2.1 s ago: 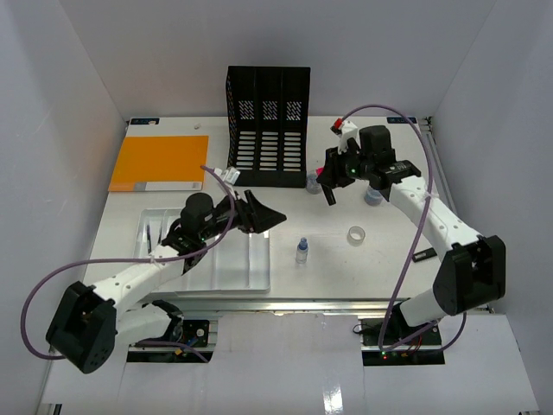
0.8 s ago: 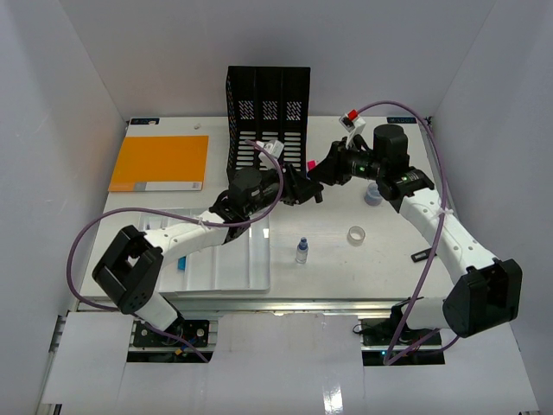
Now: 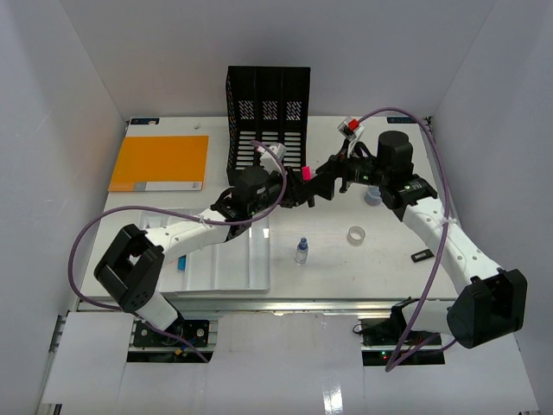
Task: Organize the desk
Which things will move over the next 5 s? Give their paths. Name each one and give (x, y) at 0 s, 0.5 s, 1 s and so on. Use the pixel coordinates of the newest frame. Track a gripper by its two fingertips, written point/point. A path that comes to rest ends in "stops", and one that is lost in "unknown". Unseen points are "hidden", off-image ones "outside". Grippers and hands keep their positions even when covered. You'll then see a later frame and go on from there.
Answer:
pink highlighter: (308, 187) (240, 189) (175, 227) (168, 237) (168, 238) hidden hidden (168, 238) stops
green highlighter: (429, 253) (429, 253) (429, 253) (429, 253) (429, 253) (429, 253) (429, 253) (416, 247) (368, 201) (326, 188) (317, 188)
robot's left gripper: (312, 190)/(316, 191) (240, 193)/(245, 193) (173, 228)/(179, 227) (162, 235)/(184, 231) (188, 213)/(213, 208) (212, 225)/(231, 221) (220, 226)/(236, 221) (234, 223)/(243, 219) (281, 206)/(291, 204) (307, 183)/(323, 180) (315, 179)/(319, 178)
robot's right gripper: (303, 185)/(316, 171) (337, 190)/(350, 177) (360, 199)/(373, 187) (367, 206)/(378, 189) (398, 245)/(401, 217) (434, 266)/(430, 240) (434, 265)/(430, 243) (417, 251)/(416, 243) (369, 207)/(370, 200) (321, 194)/(324, 190) (312, 194)/(316, 190)

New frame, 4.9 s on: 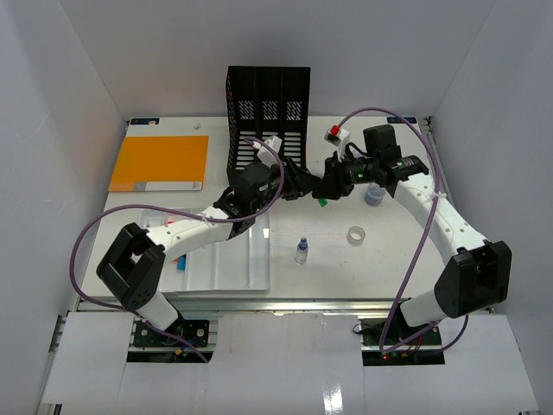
green highlighter: (318, 188) (275, 199) (203, 216) (179, 229) stops
small spray bottle with blue cap: (302, 251) (302, 251) (302, 251) (302, 251) (302, 251) (302, 251) (302, 250) (303, 249) hidden hidden (202, 232)
robot's left gripper: (313, 179)/(319, 178) (300, 189)/(303, 189) (193, 204)/(197, 203) (168, 222)/(175, 222) (173, 218)/(200, 216) (258, 229)/(275, 238) (287, 231)/(304, 249) (300, 233)/(314, 251) (310, 236)/(315, 244) (274, 200)/(284, 205) (194, 221)/(205, 221)
robot's right gripper: (312, 194)/(317, 190) (309, 205)/(318, 186) (340, 222)/(346, 204) (343, 224)/(350, 204) (344, 232)/(347, 210) stops

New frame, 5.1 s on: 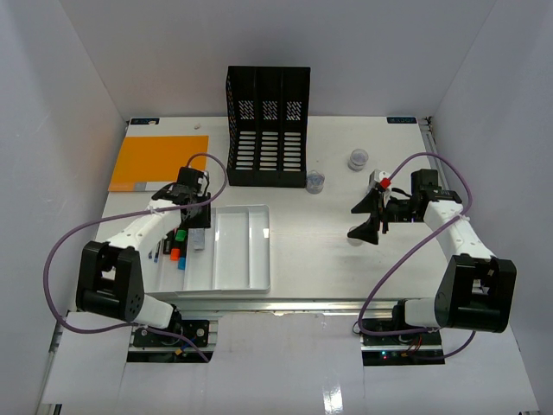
clear tape roll: (356, 235) (356, 235) (356, 235) (346, 231) (300, 231) (233, 236) (234, 246) stops
clear jar of colorful paper clips: (314, 182) (314, 182) (314, 182) (314, 182) (314, 182) (314, 182) (314, 182) (314, 182) (314, 182) (313, 182) (306, 198)
robot's left gripper: (197, 226)/(207, 226) (194, 225)/(216, 225) (201, 217)/(225, 220) (212, 216)/(233, 222) (204, 212)/(225, 224) (198, 212)/(220, 226) (211, 214)/(230, 230) (217, 217)/(235, 233) stops
robot's right gripper: (347, 233)/(351, 211) (349, 226)/(362, 207) (355, 232)/(369, 223) (358, 227)/(359, 226) (285, 214)/(286, 212) (232, 234)/(232, 230) (244, 230)/(247, 207) (305, 189)/(322, 173) (306, 189)/(325, 175) (306, 188)/(317, 177) (301, 205)/(308, 192)

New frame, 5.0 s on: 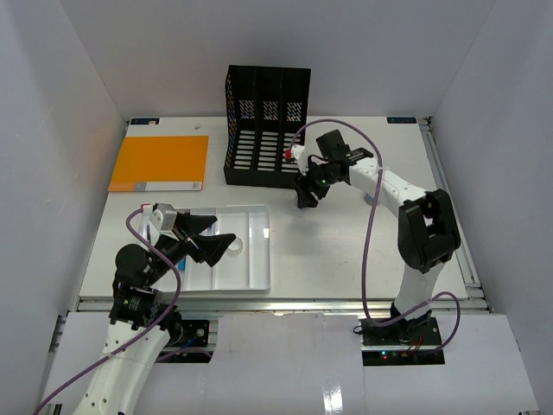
clear jar of colorful paper clips: (305, 199) (259, 229) (259, 228) (259, 224) (259, 223) (259, 223) (259, 223) (259, 223) (259, 223) (259, 223) hidden
clear jar of blue paper clips: (374, 194) (374, 194) (374, 194) (374, 194) (374, 194) (374, 194) (374, 194) (372, 194) (333, 197) (261, 230) (259, 245)
robot's right gripper: (298, 206)/(305, 193) (258, 231)/(260, 218) (257, 229)/(261, 216) (256, 231)/(262, 213) (269, 216)/(275, 189) (359, 196)/(383, 189) (366, 190)/(390, 190) (365, 190)/(383, 190) (322, 201)/(333, 190) (255, 242)/(254, 227) (255, 253)/(255, 237)

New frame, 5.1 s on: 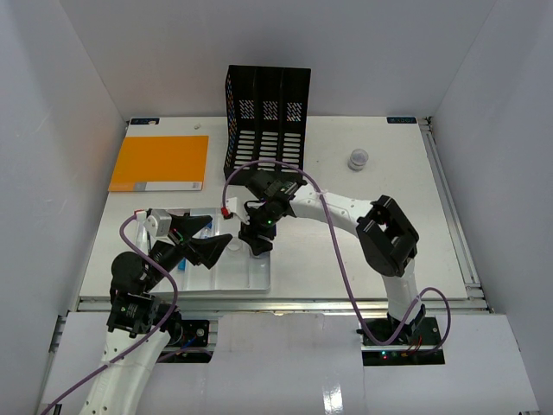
clear jar of pale paper clips: (358, 159) (358, 159) (358, 159) (358, 159) (356, 160) (350, 168) (306, 206) (266, 259) (259, 274) (258, 270) (257, 267)
robot's left gripper: (211, 216)/(230, 233) (211, 216)/(230, 233) (212, 216)/(231, 232) (214, 216)/(233, 232) (215, 216)/(234, 231) (220, 216)/(237, 229) (235, 222)/(246, 226) (205, 218)/(224, 217) (176, 225)/(197, 216) stops
robot's right gripper: (255, 254)/(255, 236) (261, 237)/(263, 213) (349, 161)/(371, 153) (346, 153)/(368, 151) (348, 154)/(371, 153) (348, 159)/(364, 158) (308, 193)/(315, 183) (262, 267)/(258, 251) (259, 274)/(257, 257) (259, 270)/(258, 252) (257, 276)/(256, 250)

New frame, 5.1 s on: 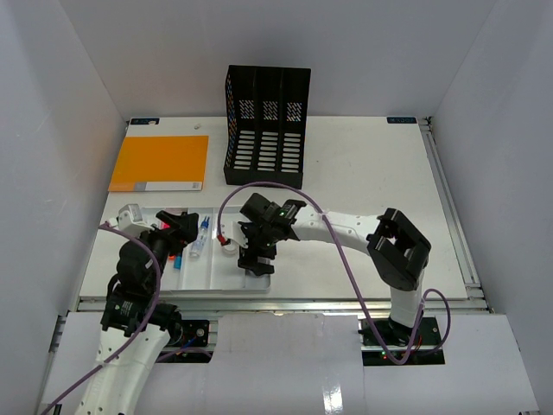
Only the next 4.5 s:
orange folder: (160, 163) (160, 163) (160, 163) (160, 163) (160, 162) (162, 161) (167, 161) (165, 160) (167, 166) (170, 167)
robot's left gripper: (174, 225)/(195, 213) (184, 205)/(204, 188) (142, 186)/(145, 164) (131, 193)/(135, 172) (138, 196)/(141, 180) (142, 188)/(143, 182) (145, 183)/(145, 183) (137, 174)/(137, 174) (145, 182)/(145, 182) (146, 179)/(146, 179)
robot's right gripper: (257, 274)/(256, 248) (294, 215)/(301, 188) (322, 226)/(327, 200) (322, 228)/(326, 201) (325, 226)/(330, 201) (327, 226)/(332, 201) (328, 226)/(332, 201) (303, 236)/(302, 209) (199, 189)/(202, 162) (184, 207)/(190, 181)

